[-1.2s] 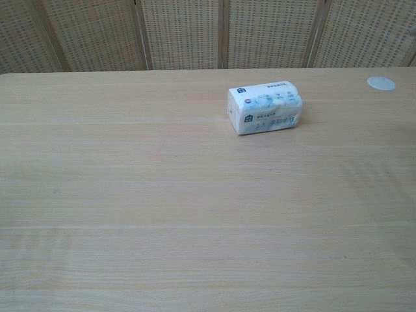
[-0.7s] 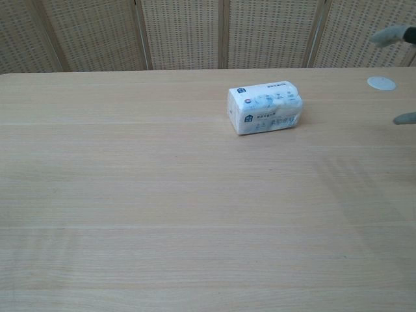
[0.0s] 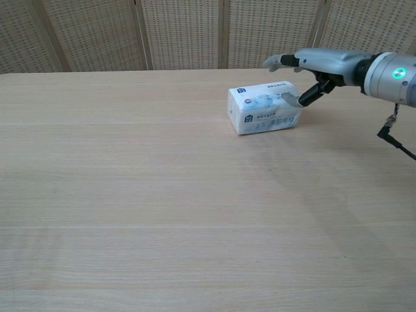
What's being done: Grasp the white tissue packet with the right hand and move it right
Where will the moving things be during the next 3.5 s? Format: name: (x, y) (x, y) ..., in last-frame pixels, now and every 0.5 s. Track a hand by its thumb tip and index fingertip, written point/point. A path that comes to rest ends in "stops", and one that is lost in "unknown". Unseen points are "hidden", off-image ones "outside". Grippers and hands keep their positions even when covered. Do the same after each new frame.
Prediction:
white and blue tissue packet: (264, 108) (264, 107) (301, 123) (315, 129) (315, 129) (314, 129) (317, 118) (312, 42)
five-fingered robot hand: (283, 96)/(263, 65) (274, 108)/(255, 87) (311, 117)/(292, 91) (338, 110)/(332, 68) (307, 118)/(309, 85) (301, 133)/(306, 100) (299, 117)/(311, 90) (291, 30)/(306, 17)

